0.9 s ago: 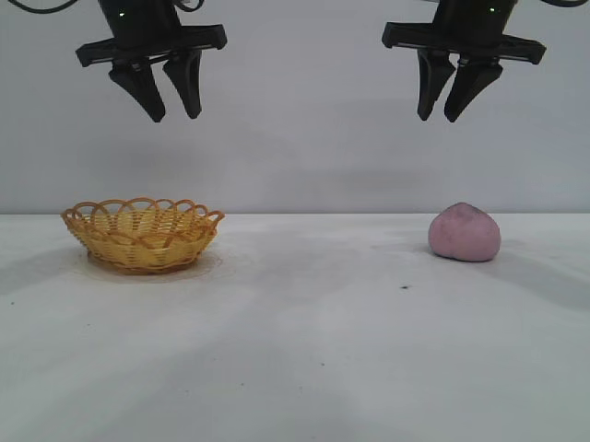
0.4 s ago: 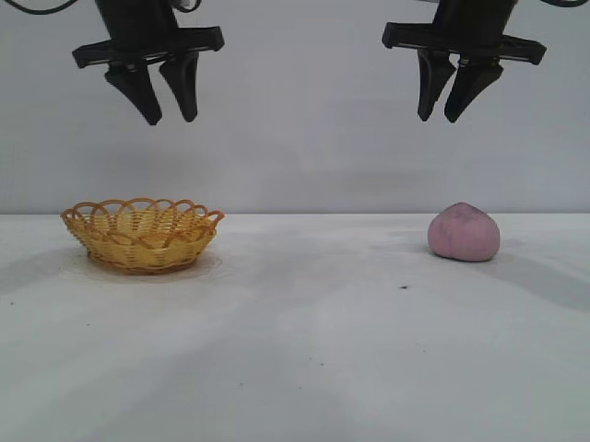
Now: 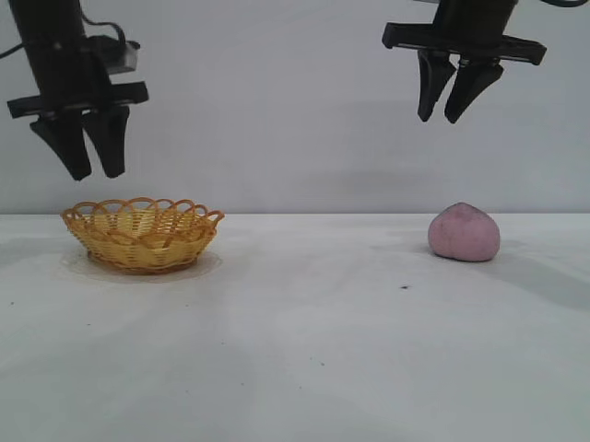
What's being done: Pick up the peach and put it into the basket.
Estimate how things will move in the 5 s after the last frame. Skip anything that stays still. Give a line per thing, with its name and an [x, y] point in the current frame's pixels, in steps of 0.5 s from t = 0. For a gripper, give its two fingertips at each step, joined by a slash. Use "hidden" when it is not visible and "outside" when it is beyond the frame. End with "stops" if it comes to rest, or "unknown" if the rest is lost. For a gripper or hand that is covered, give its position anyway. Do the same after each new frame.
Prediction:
yellow wicker basket: [142, 235] [150, 233] [203, 245] [256, 256] [285, 263] stops
left gripper: [80, 179]/[114, 177] [94, 225]/[111, 226] [130, 247]/[145, 240] [167, 269]/[180, 253] [183, 287]/[212, 260] [103, 237]/[120, 223] [42, 199]/[50, 195] outside outside outside outside
right gripper: [424, 121]/[452, 122] [423, 121]/[451, 123] [425, 120]/[453, 122] [428, 118]/[456, 120] [429, 117]/[457, 119] [427, 116]/[455, 118] [425, 116]/[453, 119] [427, 124]/[455, 126] [428, 134]/[456, 136] [433, 154]/[461, 155] [433, 208]/[451, 201]

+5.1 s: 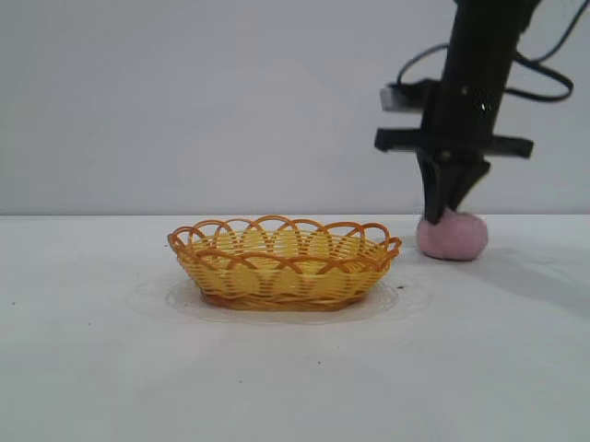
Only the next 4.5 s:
pink peach: [452, 234] [335, 125] [308, 230] [300, 250] stops
right gripper: [432, 223]/[448, 214] [329, 102]/[347, 93] [292, 206]/[317, 198] [301, 203]/[356, 207] [501, 158]/[560, 162] outside outside outside outside outside

